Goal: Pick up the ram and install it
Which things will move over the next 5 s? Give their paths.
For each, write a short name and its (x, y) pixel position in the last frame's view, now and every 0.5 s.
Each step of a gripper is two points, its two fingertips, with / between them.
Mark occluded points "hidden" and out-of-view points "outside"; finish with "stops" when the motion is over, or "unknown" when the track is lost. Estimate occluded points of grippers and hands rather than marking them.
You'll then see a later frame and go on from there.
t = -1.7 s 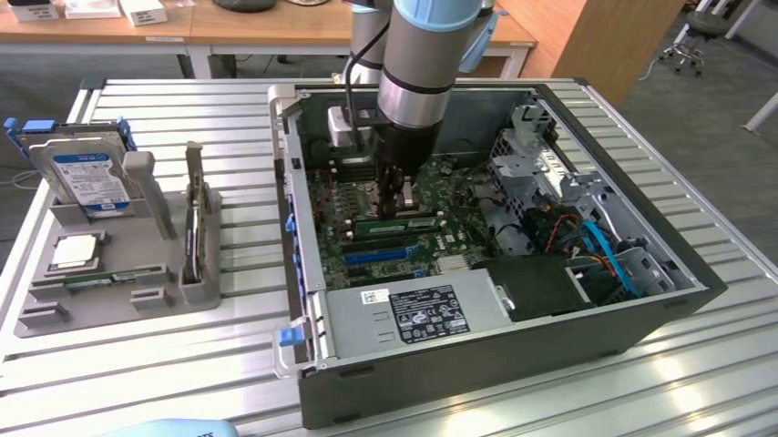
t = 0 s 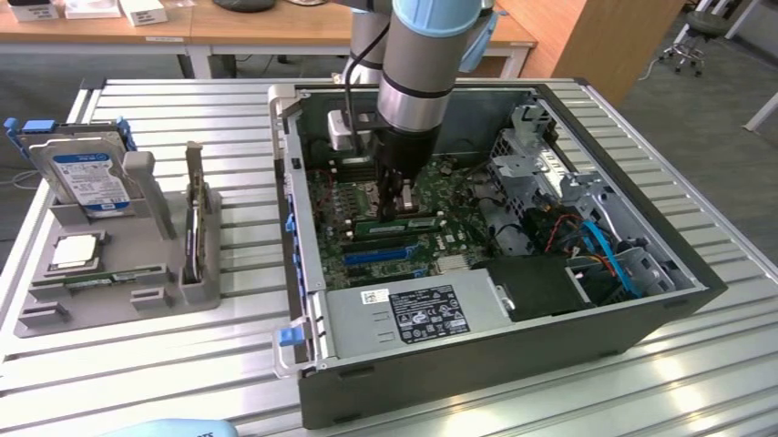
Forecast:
gripper: (385, 220)/(385, 220) (384, 221)/(384, 221) (384, 221)/(384, 221) (384, 222)/(384, 222) (384, 222)/(384, 222) (384, 222)/(384, 223) (384, 222)/(384, 222) (385, 217)/(385, 218) (386, 213)/(386, 213) (387, 208)/(387, 208) (388, 203)/(388, 204)

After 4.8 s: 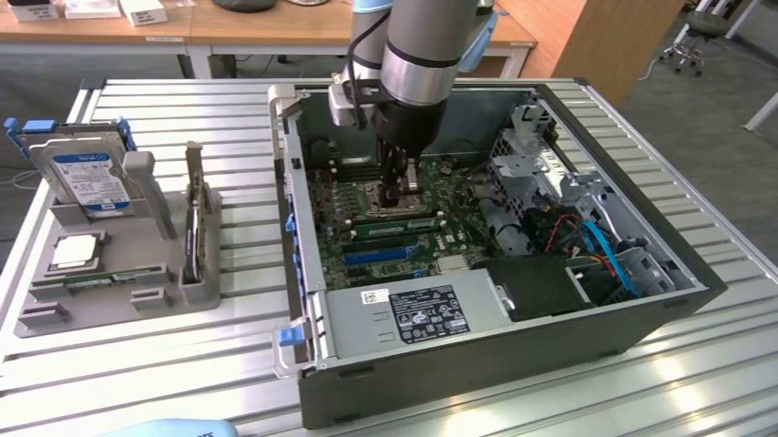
gripper: (387, 205)/(387, 205) (388, 203)/(388, 203) (390, 203)/(390, 203) (397, 202)/(397, 202) (405, 202)/(405, 202) stops

